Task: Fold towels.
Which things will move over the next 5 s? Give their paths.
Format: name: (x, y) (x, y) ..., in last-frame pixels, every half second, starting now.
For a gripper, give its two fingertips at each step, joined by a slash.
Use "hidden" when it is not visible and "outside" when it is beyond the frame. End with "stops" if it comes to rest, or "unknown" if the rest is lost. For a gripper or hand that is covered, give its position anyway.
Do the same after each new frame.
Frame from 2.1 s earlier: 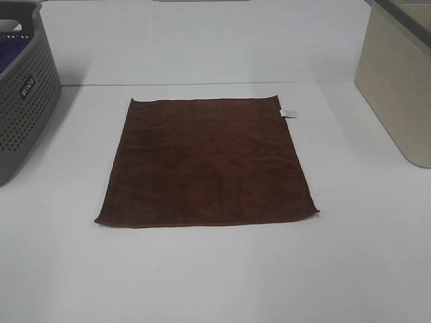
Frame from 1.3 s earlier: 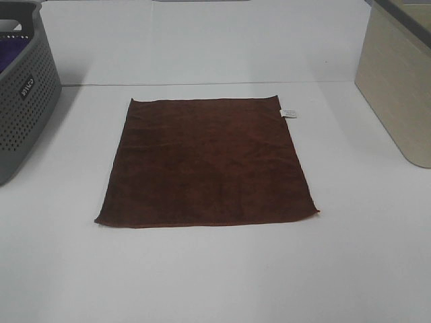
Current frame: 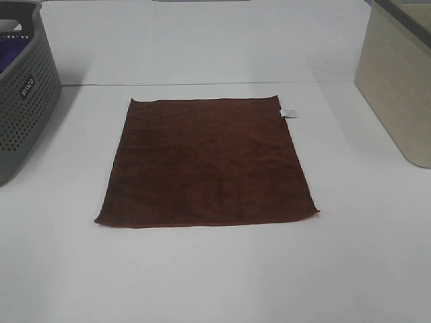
left gripper: outside outside outside outside outside outside outside (45, 184)/(0, 207) (84, 186)/(42, 208) (118, 185)/(84, 210) (132, 193)/(114, 209)
right gripper: outside outside outside outside outside outside (419, 147)/(430, 160) (371, 166)/(407, 179) (329, 179)/(366, 191) (313, 189)/(342, 208) (302, 193)/(319, 207)

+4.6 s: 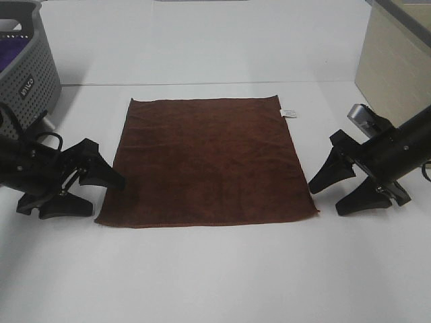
brown towel: (207, 163) (209, 162) (208, 162) (206, 180) (206, 210) (203, 183) (202, 171) (203, 166) stops
left gripper: (125, 184)/(92, 211) (134, 195)/(119, 209) (138, 205)/(134, 210) (121, 227)/(117, 232) (104, 253)/(100, 258) (116, 179)/(111, 184) (127, 150)/(119, 156) (138, 143)/(125, 151) (139, 142)/(119, 152) (133, 146)/(101, 161) (140, 151)/(121, 160)
right gripper: (310, 190)/(338, 212) (300, 194)/(315, 206) (294, 198)/(300, 203) (304, 225)/(310, 230) (312, 273)/(318, 278) (300, 189)/(306, 194) (292, 154)/(299, 159) (285, 143)/(294, 149) (285, 139)/(303, 147) (290, 141)/(323, 152) (293, 142)/(330, 155)

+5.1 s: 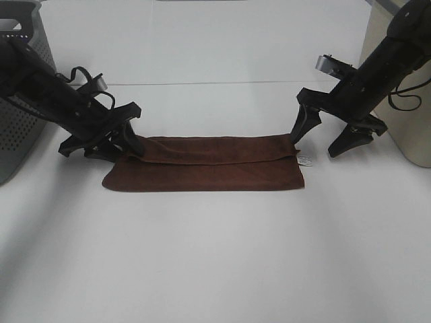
brown towel: (203, 164) (182, 160) (169, 148) (181, 152) (193, 155) (201, 157) (201, 157) (212, 155) (219, 153) stops
left gripper: (143, 153)/(131, 159) (115, 138)/(109, 142) (137, 100)/(131, 102) (176, 102)/(159, 111) (216, 105)/(187, 119) (218, 104)/(183, 119) (170, 107)/(134, 117) (160, 111)/(125, 120) (162, 111)/(126, 121) (156, 104)/(119, 113) (140, 89)/(100, 96)
right gripper: (293, 142)/(331, 155) (292, 142)/(331, 155) (292, 142)/(331, 155) (287, 139)/(324, 154) (281, 136)/(318, 153) (257, 121)/(288, 144) (198, 110)/(226, 136) (207, 121)/(236, 144) (237, 126)/(267, 147) (260, 126)/(294, 145) (279, 126)/(319, 142)

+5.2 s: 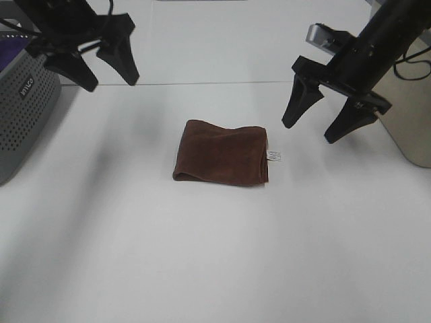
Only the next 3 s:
right gripper: (286, 126)/(329, 141) (330, 91)/(384, 92) (419, 215)/(430, 225) outside outside outside outside

